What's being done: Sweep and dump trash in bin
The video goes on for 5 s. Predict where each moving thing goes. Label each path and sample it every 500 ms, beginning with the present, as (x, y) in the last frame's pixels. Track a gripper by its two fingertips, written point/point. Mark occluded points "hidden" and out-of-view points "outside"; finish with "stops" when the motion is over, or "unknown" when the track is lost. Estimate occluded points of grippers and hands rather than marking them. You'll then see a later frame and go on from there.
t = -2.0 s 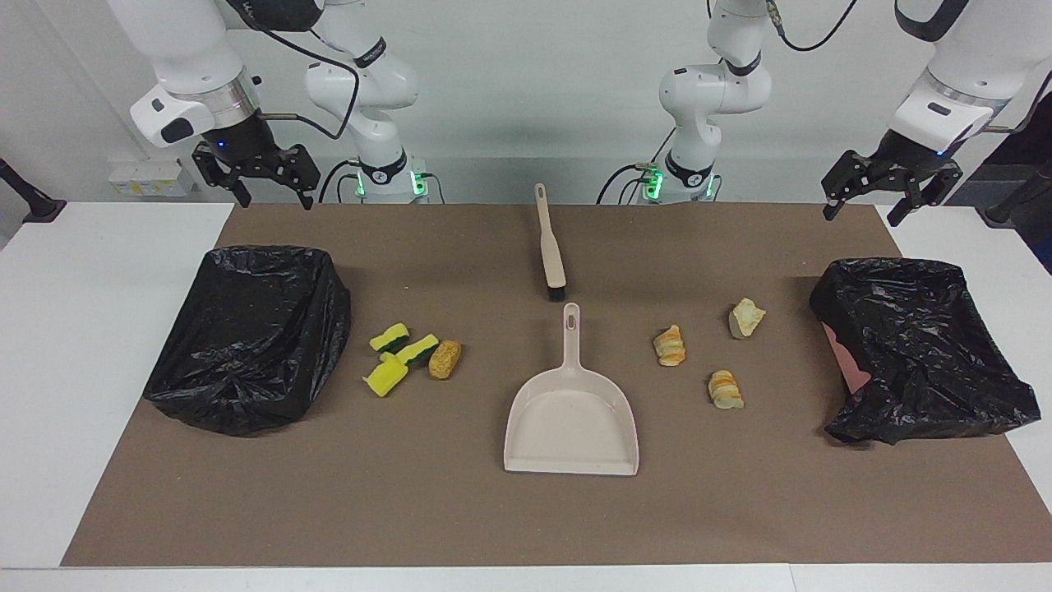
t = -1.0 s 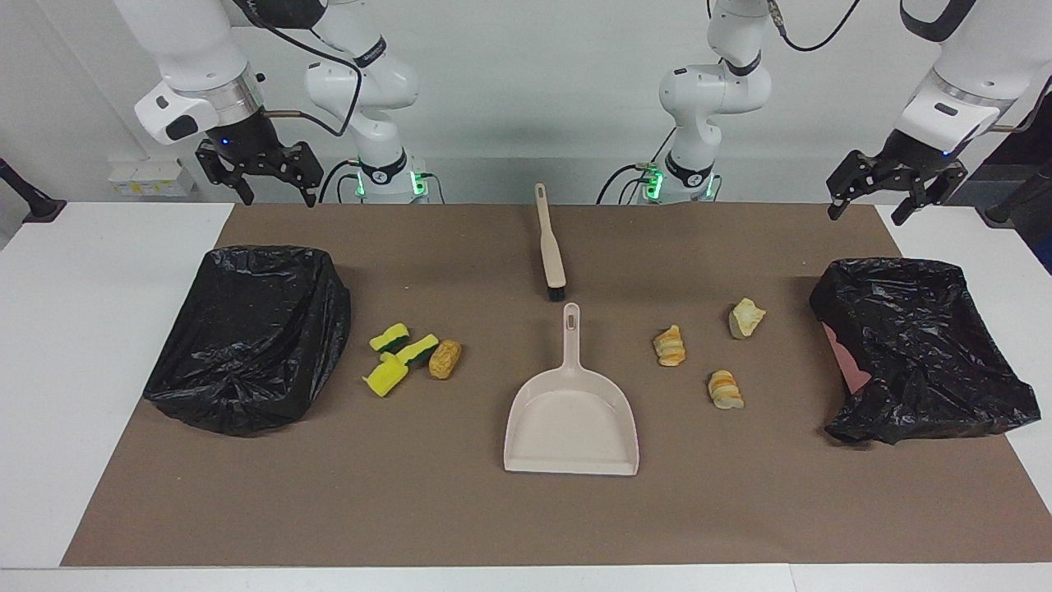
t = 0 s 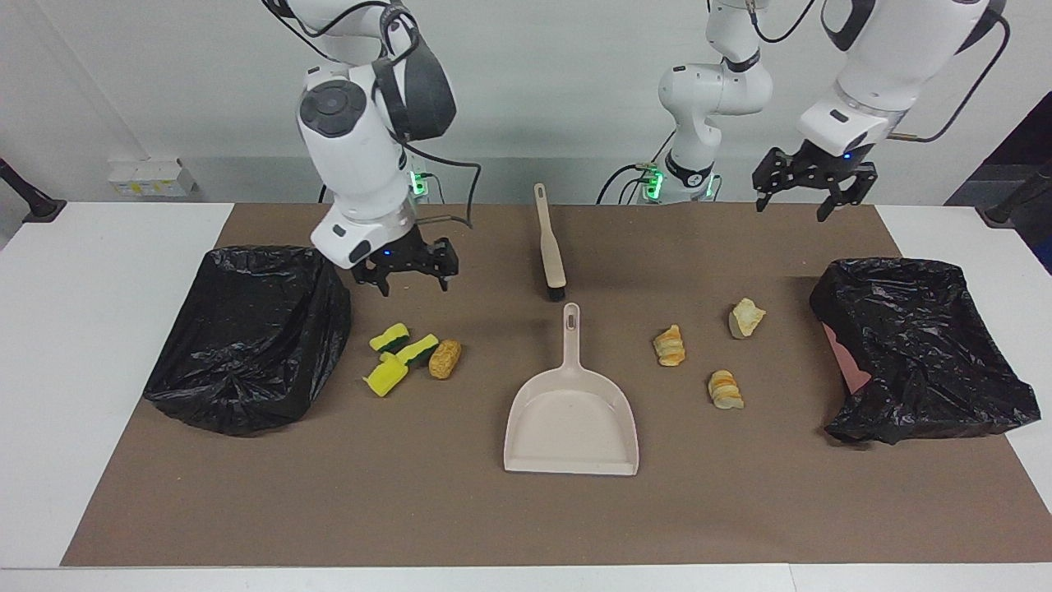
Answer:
beige dustpan: (570, 409) (570, 409) (570, 409) (570, 409) (562, 405) (538, 402) (516, 393) (506, 372) (523, 347) (556, 336) (559, 332)
beige hand brush: (551, 245) (551, 245) hidden hidden hidden hidden (564, 253) (627, 264) (713, 269) (749, 264) (743, 260)
robot's left gripper: (768, 209)/(824, 217) (649, 198)/(699, 204) (570, 190)/(613, 194) (532, 209)/(570, 210) (534, 211)/(568, 211) (541, 211)/(555, 211) (544, 212)/(555, 212) (611, 221)/(623, 218) (690, 233)/(700, 227) (711, 225)/(720, 218) (703, 234)/(711, 226)
robot's right gripper: (385, 291)/(439, 286) (483, 322)/(533, 324) (541, 347)/(588, 353) (548, 344)/(577, 348) (546, 338)/(564, 337) (488, 331)/(505, 325) (456, 340)/(469, 329) (438, 349)/(444, 334) (467, 336)/(467, 322) (499, 334)/(498, 321) (499, 335)/(498, 322)

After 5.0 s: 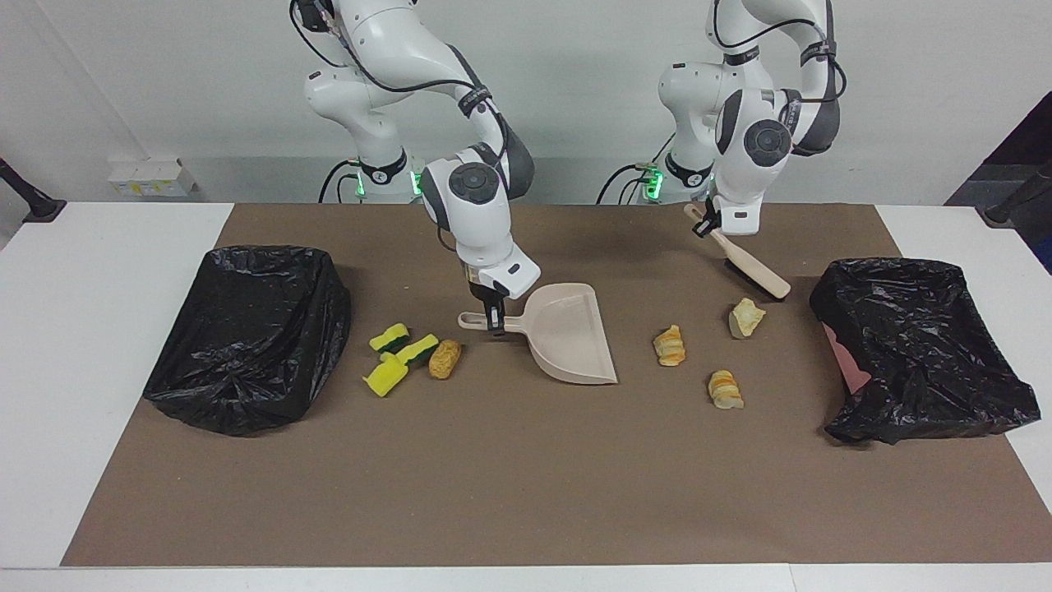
beige hand brush: (743, 258) (735, 289) (694, 304) (646, 301) (628, 303) (693, 324) (765, 355) (734, 359) (660, 336) (616, 309) (638, 281)
small striped croissant: (669, 345) (669, 345) (653, 345) (608, 342) (562, 343) stops
pale bread chunk: (746, 317) (743, 329) (688, 346) (633, 346) (588, 352) (585, 355) (585, 355) (585, 355) (584, 355) (581, 355) (574, 356)
small striped croissant: (725, 390) (725, 390) (725, 390) (725, 390) (725, 390) (725, 390) (725, 390) (696, 381) (654, 368) hidden (606, 344)
robot's left gripper: (704, 232)/(711, 225) (692, 265)/(699, 257) (664, 267)/(674, 262) (628, 258)/(640, 257) (598, 253)/(609, 254) (682, 273)/(695, 273) (757, 308)/(770, 308) (733, 314)/(745, 316) (648, 285)/(659, 288) (611, 263)/(622, 267) (633, 231)/(644, 234)

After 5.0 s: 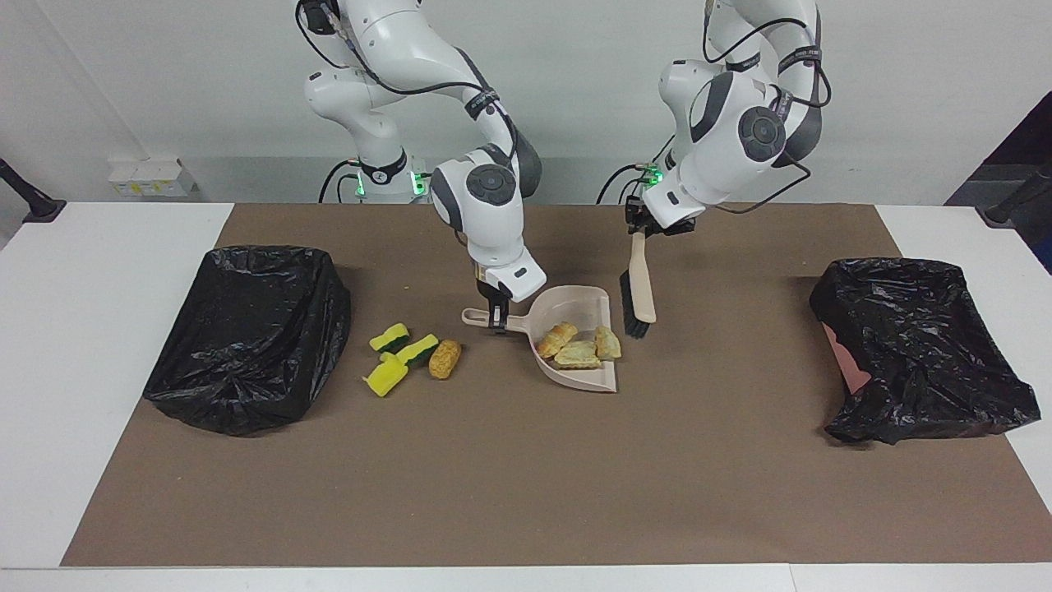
beige dustpan: (562, 337) (543, 347) (527, 344) (482, 332) (481, 334) (499, 343) (513, 347) (524, 348) (537, 347) (537, 347) (524, 340)
beige hand brush: (638, 281) (643, 273) (591, 246) (577, 237) (616, 286) (643, 323) (653, 335) (638, 333) (602, 316) (582, 300) (601, 292)
small striped croissant: (556, 340) (536, 348) (521, 346) (476, 335) (476, 337) (497, 346) (508, 351) (519, 351) (532, 347) (526, 336) (511, 328)
pale bread chunk: (575, 355) (556, 366) (543, 365) (499, 353) (499, 353) (520, 362) (530, 367) (540, 368) (552, 365) (540, 362) (526, 354)
small striped croissant: (607, 344) (589, 357) (591, 357) (592, 367) (592, 368) (592, 368) (592, 368) (589, 365) (577, 354) (559, 341) (548, 333)
robot's left gripper: (632, 231)/(644, 235) (628, 226)/(640, 227) (577, 208)/(588, 208) (563, 203)/(573, 203) (591, 243)/(602, 242) (622, 278)/(634, 278) (640, 287)/(652, 288) (631, 289)/(643, 290) (603, 275)/(614, 277) (582, 256)/(593, 258) (596, 245)/(608, 246)
robot's right gripper: (500, 333)/(501, 320) (481, 336)/(484, 323) (470, 336)/(473, 322) (412, 323)/(415, 308) (412, 325)/(414, 311) (436, 340)/(437, 326) (451, 343)/(451, 330) (468, 339)/(469, 326) (478, 337)/(480, 324) (476, 337)/(479, 324) (461, 332)/(463, 318)

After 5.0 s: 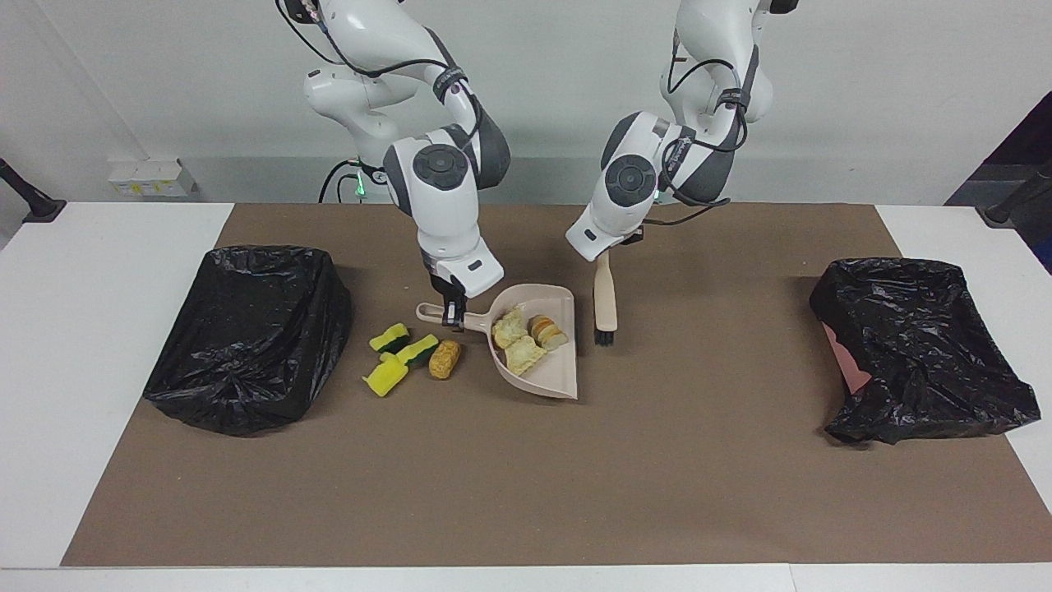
beige dustpan: (523, 339) (474, 326) (403, 313) (306, 302) (227, 297) (202, 290) (187, 275) (208, 273) (276, 300) (343, 344) (411, 368)
beige hand brush: (603, 291) (578, 259) (568, 239) stops
small striped croissant: (510, 327) (459, 319) (391, 307) (292, 295) (222, 287) (238, 290) (270, 288) (270, 289) hidden (265, 292) (266, 291)
pale bread chunk: (524, 354) (477, 345) (408, 334) (307, 322) (230, 319) (233, 329) (256, 340) stops
small striped croissant: (547, 332) (500, 318) (435, 306) (339, 296) (267, 296) (269, 303) (286, 304) (286, 304) hidden hidden (286, 304)
robot's left gripper: (596, 244)/(608, 245) (564, 218)/(576, 218) (554, 195)/(564, 195) (554, 199)/(565, 199) (547, 205)/(568, 205) (572, 242)/(614, 243) (660, 253)/(714, 260) (769, 213)/(831, 223) (780, 208)/(843, 218) (785, 208)/(848, 217) (788, 209)/(851, 217)
robot's right gripper: (458, 331)/(460, 317) (408, 328)/(409, 313) (334, 319)/(336, 304) (230, 306)/(234, 291) (116, 273)/(126, 258) (99, 246)/(112, 232) (111, 226)/(123, 212) (124, 226)/(137, 213) (194, 258)/(207, 245) (273, 295)/(289, 284) (374, 299)/(392, 294)

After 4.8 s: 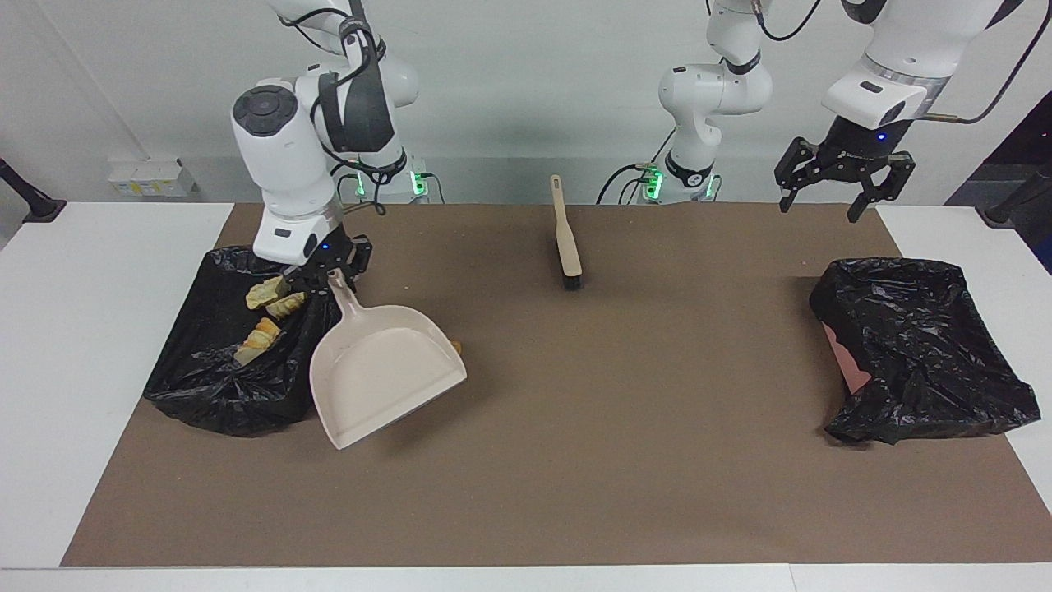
beige dustpan: (380, 365) (471, 374) (551, 391) (576, 398) stops
robot's left gripper: (788, 209)/(851, 217) (788, 209)/(851, 217) (788, 209)/(851, 217) (788, 209)/(851, 217) (788, 209)/(851, 217) (788, 208)/(851, 217) (772, 204)/(834, 214) (658, 235)/(715, 246) (587, 288)/(637, 299) (567, 317)/(611, 327) (567, 315)/(611, 325)
robot's right gripper: (335, 298)/(353, 291) (451, 305)/(468, 303) (557, 326)/(573, 327) (569, 338)/(601, 339) (540, 298)/(590, 299) (428, 288)/(484, 280) (413, 265)/(466, 254) (463, 230)/(509, 220) (523, 218)/(564, 212) (548, 217)/(586, 214) (553, 222)/(579, 220)

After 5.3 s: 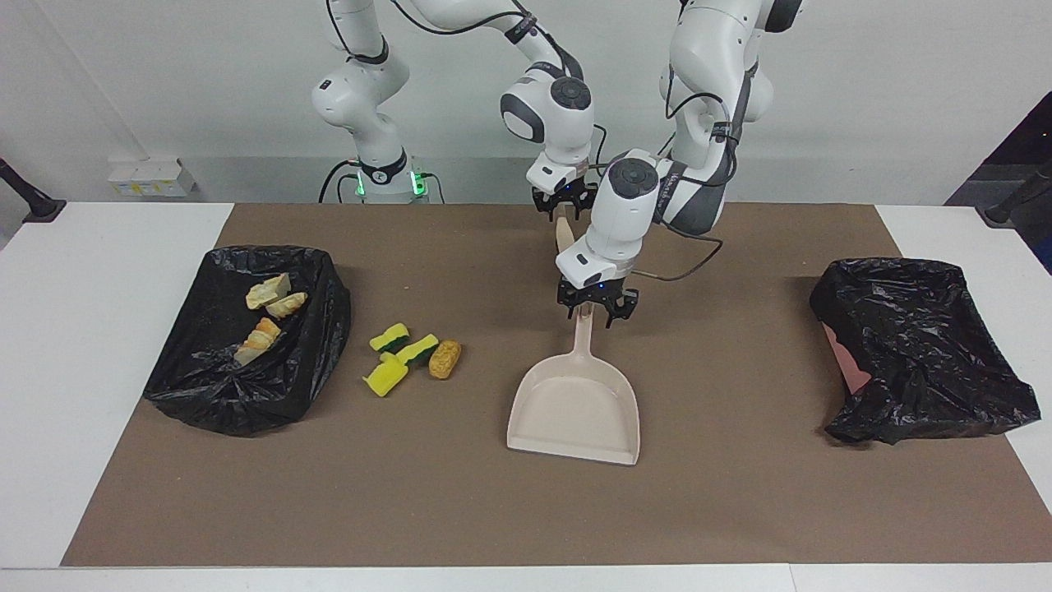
beige dustpan: (575, 398) (574, 404) (581, 401) (605, 381) (612, 356) (615, 342) stops
beige hand brush: (565, 235) (564, 237) (531, 244) (460, 267) (394, 304) (364, 314) (362, 323) (376, 333) (412, 337) (470, 331) (516, 322)
yellow and green sponge: (390, 339) (390, 339) (390, 339) (390, 339) (390, 339) (393, 341) (394, 340) (402, 336) (426, 332) (482, 327) (528, 319)
yellow and green sponge: (418, 350) (418, 350) (418, 350) (418, 350) (419, 349) (422, 351) (424, 351) (430, 349) (449, 344) (500, 335) (546, 326)
yellow and green sponge: (385, 375) (385, 375) (385, 375) (385, 375) (384, 375) (383, 377) (388, 377) (400, 377) (429, 378) (484, 372) (533, 362)
golden bread roll: (445, 359) (445, 359) (445, 359) (445, 359) (445, 359) (445, 359) (445, 359) (448, 359) (462, 359) (511, 358) (556, 349)
robot's left gripper: (571, 316)/(607, 325) (581, 327)/(596, 331) (592, 328)/(607, 332) (652, 309)/(665, 318) (679, 307)/(687, 319) (685, 304)/(690, 317) (684, 303)/(688, 316) stops
robot's right gripper: (552, 220)/(575, 219) (555, 217)/(566, 217) (528, 211)/(539, 211) (463, 233)/(474, 235) (388, 270)/(400, 272) (369, 273)/(382, 275) (351, 290)/(364, 291) (370, 301)/(381, 300) (407, 301)/(418, 300) (465, 296)/(476, 296) (510, 288)/(521, 287)

